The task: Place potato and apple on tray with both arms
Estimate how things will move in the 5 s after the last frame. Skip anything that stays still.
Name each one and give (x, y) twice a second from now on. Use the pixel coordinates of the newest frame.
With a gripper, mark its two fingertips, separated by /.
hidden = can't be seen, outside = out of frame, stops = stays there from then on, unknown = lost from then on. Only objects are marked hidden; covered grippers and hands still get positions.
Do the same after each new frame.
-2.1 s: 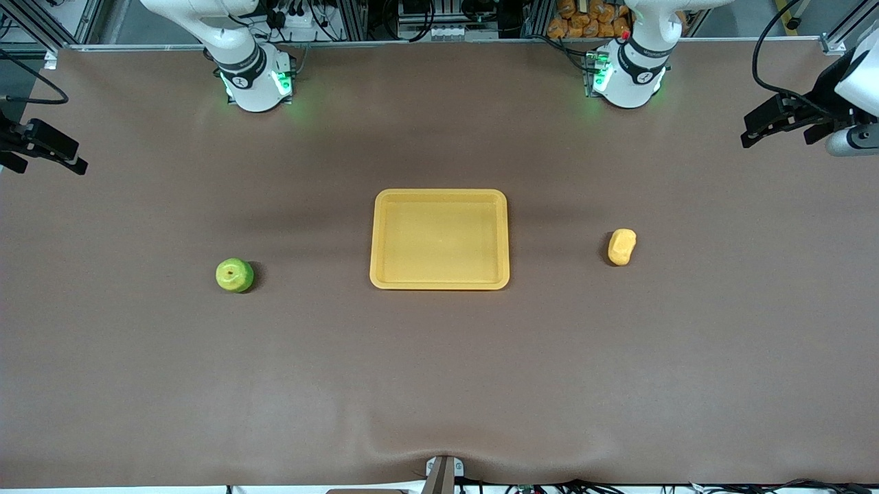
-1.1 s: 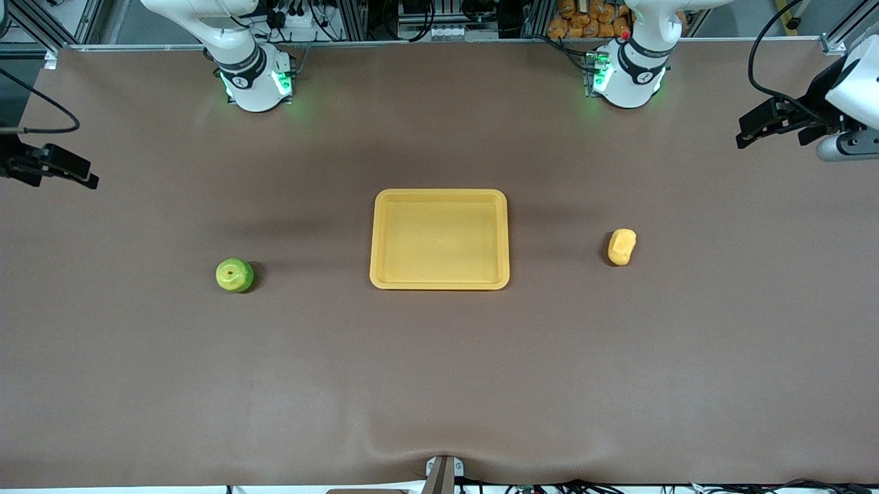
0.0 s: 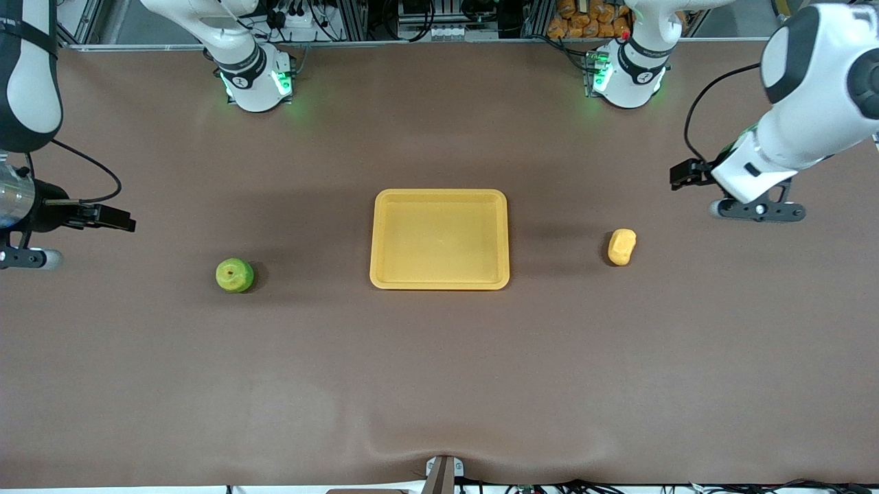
robot's left gripper: (678, 188)/(725, 190) (649, 207)/(693, 211) (632, 215)/(674, 221) (622, 223)/(661, 231) (614, 228)/(647, 236) (608, 235)/(637, 243) (608, 238)/(634, 247) (608, 242)/(631, 251) (610, 245)/(628, 252) (616, 257)/(634, 263) (611, 263)/(629, 269)
robot's right gripper: (85, 224)/(132, 226) (115, 246)/(155, 249) (134, 265)/(172, 269) (148, 273)/(185, 277) (170, 280)/(206, 283) (186, 285)/(221, 287) (214, 280)/(248, 284) (208, 280)/(243, 283) (215, 275)/(249, 278) (220, 271)/(250, 275) (218, 268)/(249, 270)

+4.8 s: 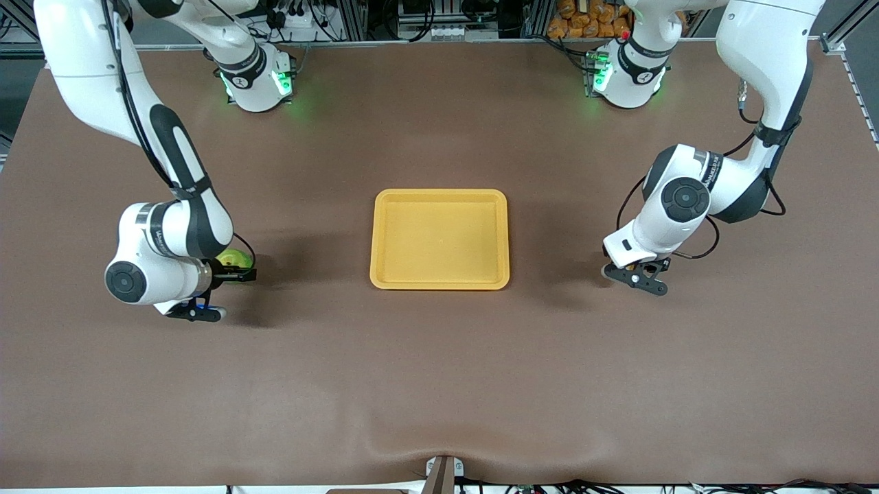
green apple: (233, 265) (217, 257) (198, 247) (179, 230) (207, 214) (251, 206) (289, 206) (324, 208) (354, 212) (369, 221) (382, 231)
yellow potato: hidden (606, 258) (580, 261) (529, 261) hidden hidden hidden hidden hidden (486, 252) (486, 252)
robot's left gripper: (615, 263)/(634, 269) (601, 263)/(620, 269) (576, 264)/(595, 269) (523, 263)/(542, 264) (488, 251)/(506, 249) (479, 249)/(496, 248) (479, 253)/(496, 252) (480, 253)/(498, 253) (477, 254)/(507, 254) (497, 270)/(535, 267) (582, 279)/(626, 270)
robot's right gripper: (221, 269)/(251, 272) (206, 260)/(239, 262) (186, 251)/(221, 254) (170, 237)/(208, 239) (197, 220)/(236, 222) (240, 212)/(279, 214) (276, 211)/(314, 214) (311, 212)/(348, 216) (337, 215)/(372, 221) (353, 226)/(386, 231) (366, 234)/(398, 239)

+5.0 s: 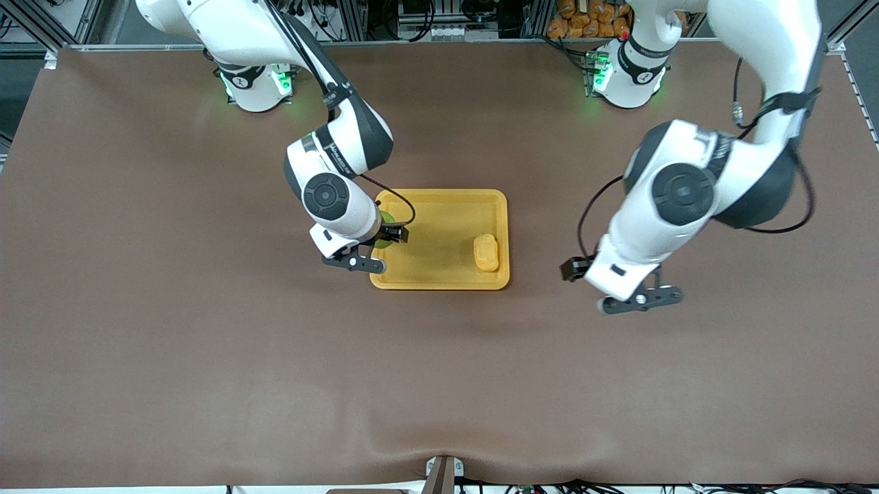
green apple: (382, 231) (394, 238) (401, 243) stops
robot's left gripper: (579, 279)/(623, 270) (668, 265)/(717, 259) (730, 230)/(786, 225) (742, 190)/(802, 185) (764, 163)/(825, 158) (765, 162)/(824, 157) (756, 162)/(815, 158) (736, 160)/(795, 159) stops
robot's right gripper: (365, 233)/(397, 238) (382, 239)/(413, 244) (389, 241)/(419, 246) (385, 242)/(418, 248) (377, 242)/(412, 249) (350, 238)/(388, 245) (285, 227)/(328, 235) (253, 229)/(296, 240) (194, 228)/(237, 245) (130, 226)/(177, 242) (100, 222)/(150, 237)

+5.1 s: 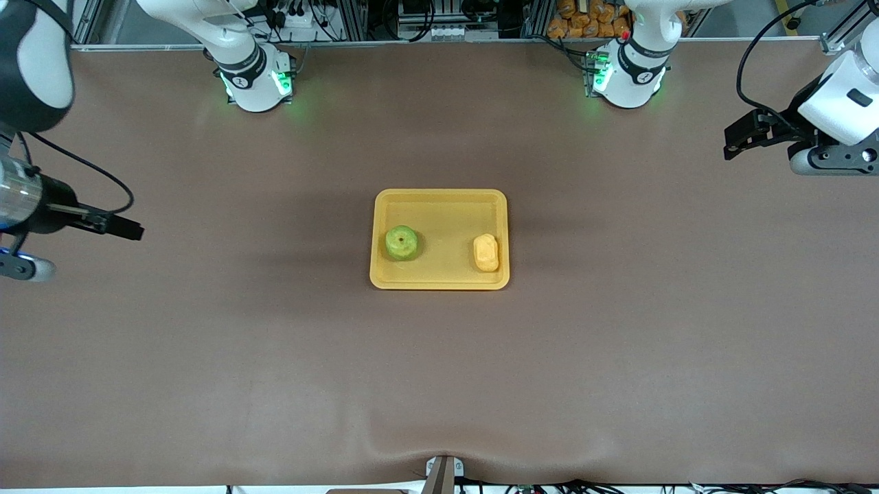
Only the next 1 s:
robot's right gripper: (89, 220)/(139, 233) (61, 196)/(111, 207) (47, 176)/(99, 184)

